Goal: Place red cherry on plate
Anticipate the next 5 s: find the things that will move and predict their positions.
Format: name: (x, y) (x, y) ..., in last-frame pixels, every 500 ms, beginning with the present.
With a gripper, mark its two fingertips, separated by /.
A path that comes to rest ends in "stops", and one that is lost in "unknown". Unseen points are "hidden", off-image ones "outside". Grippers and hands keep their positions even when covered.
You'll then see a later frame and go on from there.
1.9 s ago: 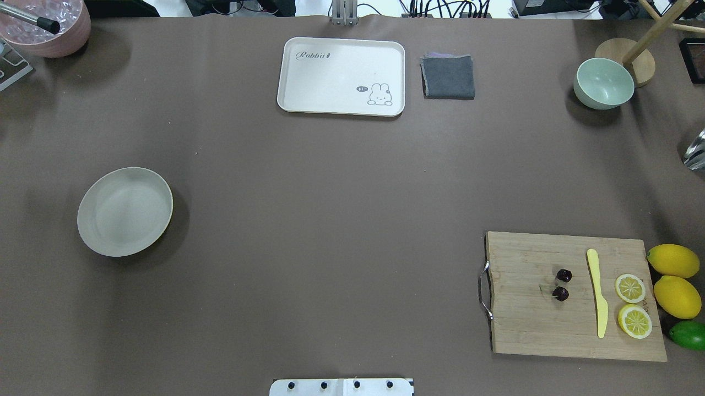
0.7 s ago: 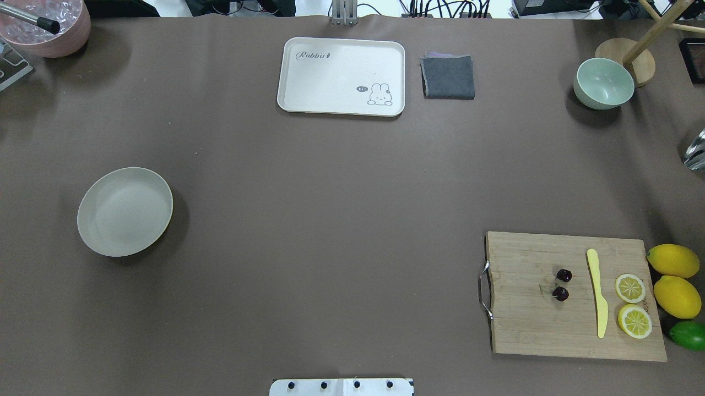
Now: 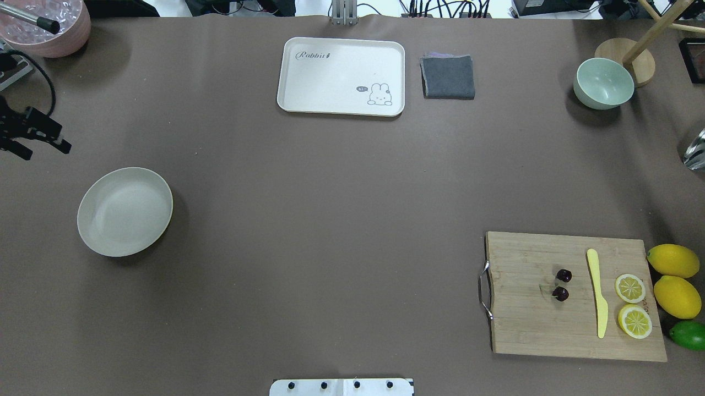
round cream plate: (125, 211) (125, 211) (125, 211) (127, 210) (141, 199) (164, 186) (238, 157) (311, 169) (334, 180) (348, 188) (362, 196)
robot's left gripper: (54, 174)/(90, 170) (67, 204)/(101, 202) (66, 209)/(98, 208) (78, 215)/(98, 214) (95, 217)/(98, 217) (116, 186)/(118, 186) (184, 155)/(186, 155) (269, 183)/(271, 183) (316, 211)/(318, 210) (314, 215)/(326, 209) (206, 161)/(244, 147)
robot's right gripper: outside outside outside outside outside (703, 152)/outside (701, 154)/outside (698, 159)/outside (699, 162)/outside (692, 162)/outside (684, 156)/outside

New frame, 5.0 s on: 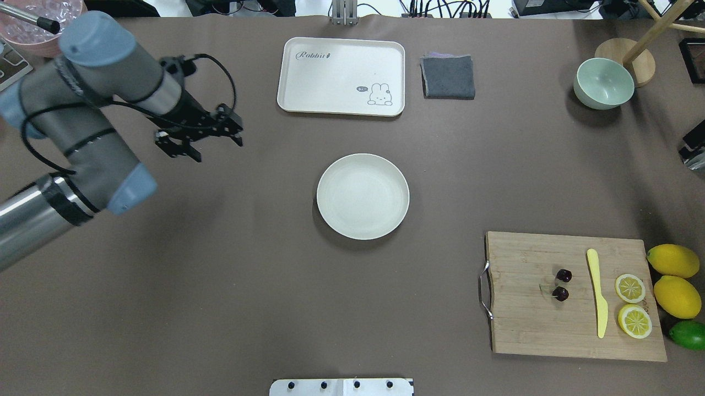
robot's left gripper: (206, 161)/(244, 147) (62, 121)/(103, 119) outside/(5, 145) outside outside outside outside stops
robot's right gripper: (684, 156)/outside (683, 155)/outside (683, 159)/outside (665, 153)/(704, 148) (587, 172)/(631, 177) (549, 225)/(597, 233) (570, 259)/(621, 265) (555, 268)/(601, 274) (548, 276)/(591, 282) (541, 279)/(583, 283) (544, 280)/(560, 282)

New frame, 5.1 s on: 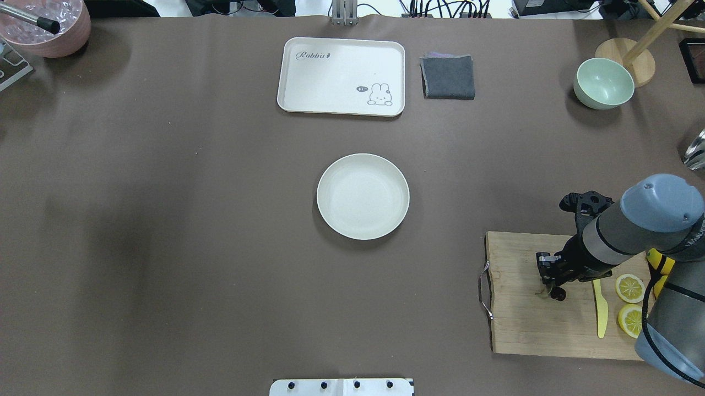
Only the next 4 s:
pair of dark red cherries: (559, 286) (519, 252) (467, 198) (403, 160) (367, 181) (361, 188) stops
robot's right gripper: (544, 280)/(554, 281) (512, 251)/(522, 253) (457, 192)/(467, 195) (395, 148)/(405, 151) (362, 175)/(371, 178) (358, 181)/(387, 191) (437, 153)/(479, 162) (548, 126)/(593, 126) (666, 129)/outside

